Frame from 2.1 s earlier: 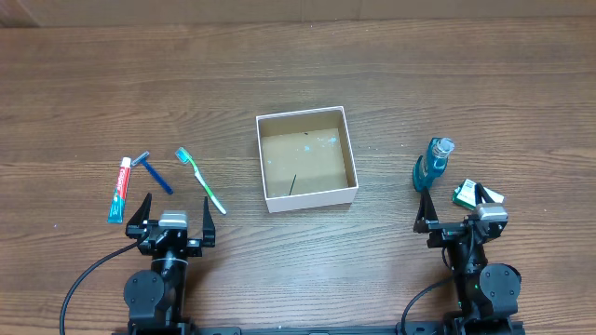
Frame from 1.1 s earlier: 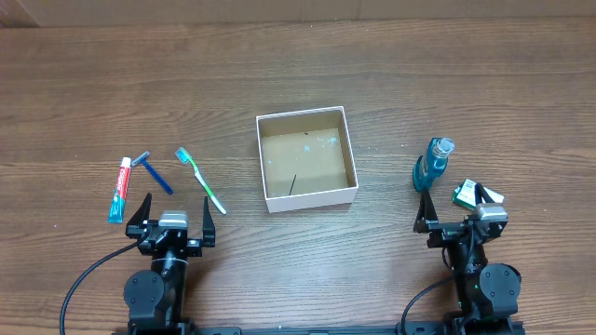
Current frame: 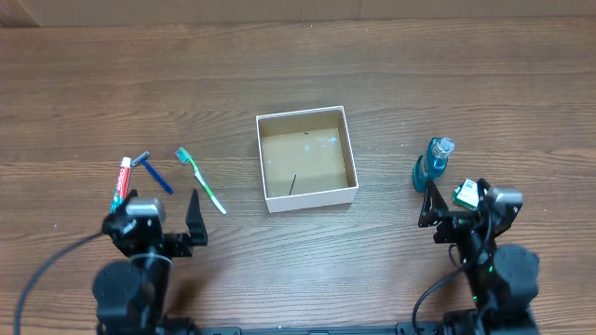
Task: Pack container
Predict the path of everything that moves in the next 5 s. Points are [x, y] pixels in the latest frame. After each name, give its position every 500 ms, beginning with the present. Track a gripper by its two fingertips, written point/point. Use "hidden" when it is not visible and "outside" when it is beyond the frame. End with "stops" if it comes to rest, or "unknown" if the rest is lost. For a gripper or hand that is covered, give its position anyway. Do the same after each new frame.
robot's left gripper: [138, 192]/[194, 191] [141, 170]/[196, 166] [147, 171]/[201, 168] stops
robot's right gripper: [430, 180]/[478, 181] [424, 144]/[476, 147] [378, 170]/[415, 162] [371, 173]/[382, 171] [369, 182]/[380, 180] [364, 193]/[375, 191] [357, 193]/[367, 191] [357, 191]/[375, 187] [453, 98]/[494, 107] [438, 132]/[478, 141] [425, 144]/[464, 153]

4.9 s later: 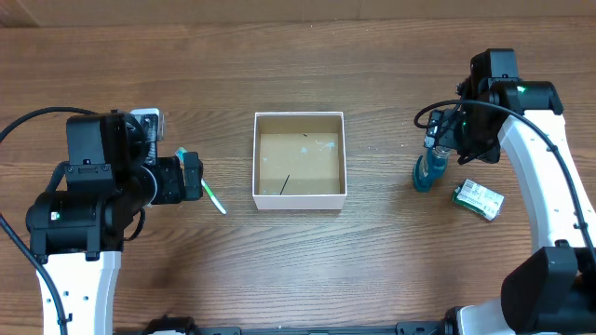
blue mouthwash bottle: [432, 165] [432, 165] [432, 165] [432, 165] [432, 165] [432, 165] [389, 151] [334, 132] [324, 136] [327, 142] [331, 151]
robot's right gripper: [428, 141]/[468, 151] [419, 152]/[457, 160] [418, 153]/[454, 160] [424, 154]/[449, 159] [427, 156]/[445, 159] [428, 156]/[444, 159] [409, 119]/[428, 120] [322, 116]/[341, 114] [319, 126]/[336, 125] [322, 129]/[346, 129] [321, 128]/[355, 128]

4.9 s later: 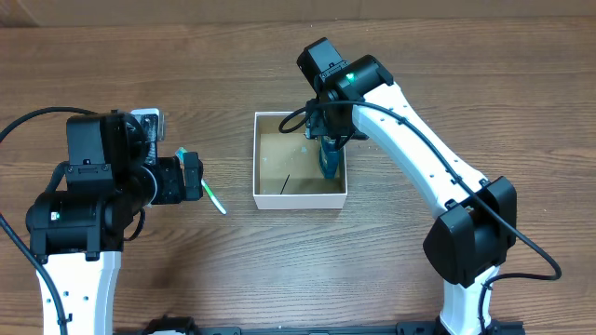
green and white packet: hidden [479, 199] [479, 199] [479, 199] [479, 199] [479, 199] [478, 204] [477, 207] [481, 184] [442, 118] [334, 117]
robot's right gripper: [319, 129]/[352, 129] [448, 83]/[500, 110] [479, 159]/[517, 191] [466, 140]/[479, 185] [466, 169]/[461, 211] [471, 177]/[465, 216] [472, 193]/[468, 221] [471, 200]/[470, 217] [473, 188]/[477, 206] [442, 115]/[461, 124] [302, 148]/[320, 138]

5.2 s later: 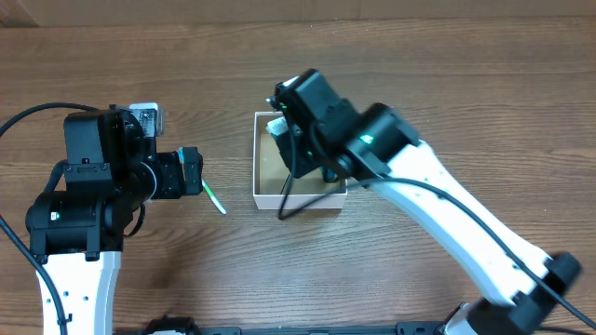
green and white packet: [291, 132] [294, 152] [299, 173] stops
green toothbrush: [201, 181] [201, 181] [201, 181] [201, 181] [201, 181] [201, 181] [201, 181] [201, 181] [205, 180] [209, 134] [277, 140]
robot's left gripper: [146, 162]/[200, 160] [147, 165]/[201, 162] [147, 165]/[201, 162] [147, 165]/[201, 162] [147, 166]/[200, 162] [147, 168]/[198, 153] [193, 198]/[231, 174] [204, 203]/[228, 188] [215, 197]/[216, 196] [213, 148]/[214, 147] [284, 156]/[285, 156]
robot's right gripper: [287, 149]/[304, 140] [289, 146]/[302, 141] [289, 156]/[303, 150] [321, 64]/[378, 63] [466, 99]/[508, 128] [430, 193]/[473, 214] stops

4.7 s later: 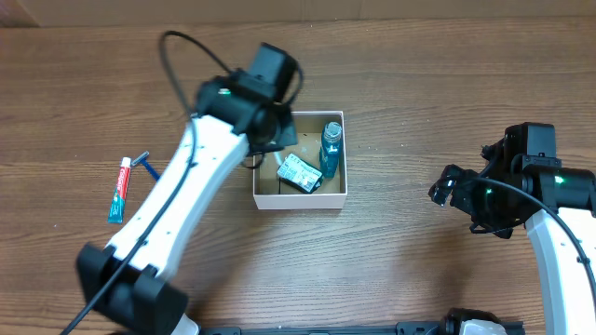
green toothbrush: [270, 131] [283, 147] [278, 141] [276, 139] [276, 140] [278, 139] [281, 138] [285, 138] [286, 142] [292, 150] [294, 152]
robot's left gripper: [267, 138]/[268, 138] [280, 157]/[291, 156] [273, 158]/[288, 157] [260, 125]/[290, 127] [267, 137]/[289, 140] [280, 129]/[285, 129] [281, 133]/[283, 133] [297, 112]/[298, 113] [293, 133]/[296, 134] [290, 132]/[300, 137] [141, 135]/[180, 118]

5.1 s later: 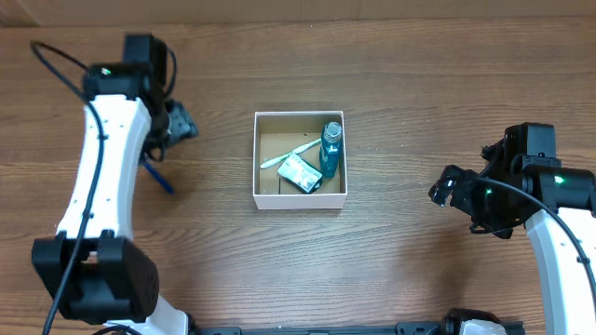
blue razor: [154, 173] [154, 173] [155, 174] [154, 158] hidden hidden [289, 151] stops
robot's left gripper: [147, 156]/[183, 138] [148, 183]/[179, 162] [159, 184]/[175, 172] [162, 167]/[163, 167] [303, 133]/[304, 133] [283, 153]/[301, 161] [133, 120]/[165, 111] [85, 195]/[128, 172] [103, 189]/[140, 173] [123, 190]/[137, 185] [130, 191]/[132, 190]

